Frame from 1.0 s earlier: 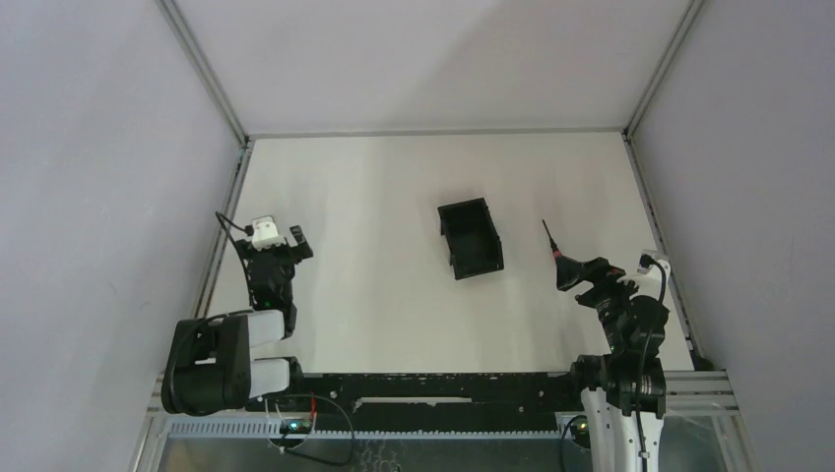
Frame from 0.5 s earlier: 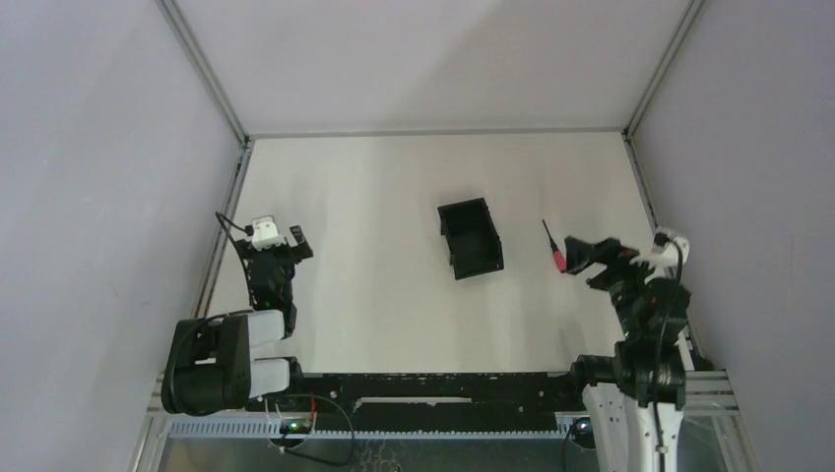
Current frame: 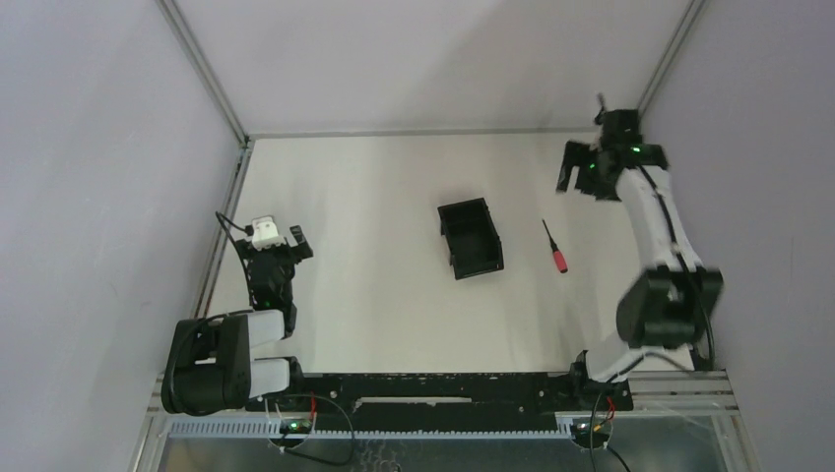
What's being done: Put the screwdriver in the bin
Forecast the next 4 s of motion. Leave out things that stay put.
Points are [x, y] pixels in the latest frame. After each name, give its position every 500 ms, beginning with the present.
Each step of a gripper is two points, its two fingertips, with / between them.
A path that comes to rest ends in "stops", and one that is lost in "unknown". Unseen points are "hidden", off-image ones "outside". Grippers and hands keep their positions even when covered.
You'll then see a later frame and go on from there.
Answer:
red-handled screwdriver: [555, 248] [552, 248] [560, 227] [531, 211] [466, 224] [468, 234] [465, 240] stops
right gripper: [558, 192]/[599, 198] [543, 257]/[560, 255] [554, 235]/[565, 235] [526, 219]/[537, 218] [463, 232]/[475, 228] [463, 241]/[474, 236] [462, 240]/[476, 233] [469, 217]/[500, 211] [512, 265]/[538, 268]

